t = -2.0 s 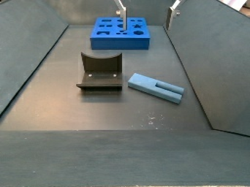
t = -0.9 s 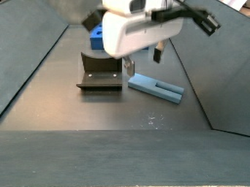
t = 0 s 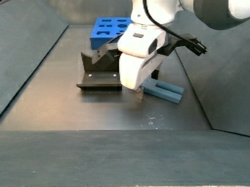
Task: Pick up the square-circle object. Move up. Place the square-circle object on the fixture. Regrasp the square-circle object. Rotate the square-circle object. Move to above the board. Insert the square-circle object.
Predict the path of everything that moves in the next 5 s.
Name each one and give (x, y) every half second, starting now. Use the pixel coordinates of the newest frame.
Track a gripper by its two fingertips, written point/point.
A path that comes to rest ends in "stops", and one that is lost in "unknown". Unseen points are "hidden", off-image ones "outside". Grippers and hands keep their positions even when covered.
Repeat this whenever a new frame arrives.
light blue two-pronged square-circle peg: (155, 87) (155, 89) (155, 87) (156, 81) (157, 75) (159, 64) (160, 45) (154, 33) (137, 30) (120, 31) (112, 23)
gripper: (141, 96)/(153, 80) (145, 93)/(153, 83) (146, 91)/(151, 84) (147, 91)/(152, 84) (148, 81)/(153, 74) (149, 69)/(155, 62) (152, 47)/(159, 41) (147, 32)/(156, 27) (125, 31)/(137, 29) (110, 31)/(125, 30) (104, 24)/(119, 24)

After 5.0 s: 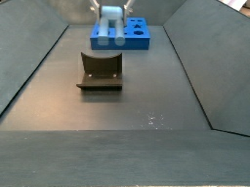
light blue two-pronged square-circle peg: (112, 23) (102, 21) (100, 20) (101, 32) (102, 54) (102, 59) stops
gripper: (104, 24)/(119, 24) (94, 19)/(109, 20) (93, 17)/(108, 17) (94, 30)/(109, 30) (95, 54)/(107, 53) (95, 55)/(107, 55) (85, 50)/(114, 49) (81, 28)/(113, 28) (91, 22)/(123, 22) (108, 22)/(140, 22) (127, 37)/(155, 39)

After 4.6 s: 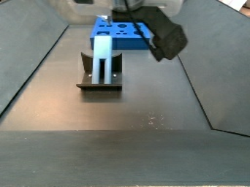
gripper: (110, 21)/(143, 22) (128, 38)/(154, 41) (129, 39)/(153, 44) (131, 41)/(150, 45) (132, 44)/(146, 44) (136, 46)/(142, 38) (139, 48)/(140, 38) (140, 48)/(141, 37) (136, 48)/(138, 37) (125, 48)/(125, 36) (117, 48)/(115, 37)

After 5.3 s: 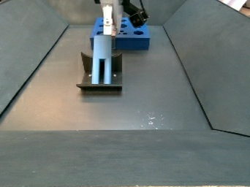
light blue two-pronged square-circle peg: (102, 60) (102, 60) (104, 58) (114, 45) (127, 33) (152, 20) (175, 13) (178, 17) (177, 21) (176, 23) (171, 22)
gripper: (113, 48)/(110, 37) (106, 48)/(102, 37) (101, 46)/(98, 40) (109, 37)/(108, 31) (125, 19)/(126, 10) (145, 7)/outside (167, 1)/outside (173, 2)/outside (175, 1)/outside outside outside

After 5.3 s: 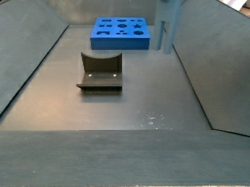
light blue two-pronged square-circle peg: (166, 21) (162, 23) (162, 23) (162, 25) (160, 37) (158, 51) (157, 55) stops
gripper: outside outside outside outside (169, 19)/(154, 19) (164, 40)/(150, 40) (164, 41)/(150, 42) (164, 41)/(150, 42) (174, 31)/(142, 31) (178, 16)/(145, 16) (175, 14)/(147, 18)

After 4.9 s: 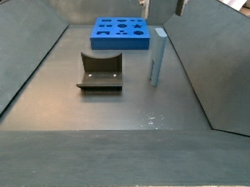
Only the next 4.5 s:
gripper: (176, 15)/(146, 17) (172, 13)/(150, 19) (167, 12)/(155, 21) (162, 11)/(162, 22) (156, 11)/(168, 22) (151, 12)/(174, 21) (148, 12)/(178, 20) (145, 14)/(179, 19) (145, 15)/(179, 17) (145, 28)/(177, 28)

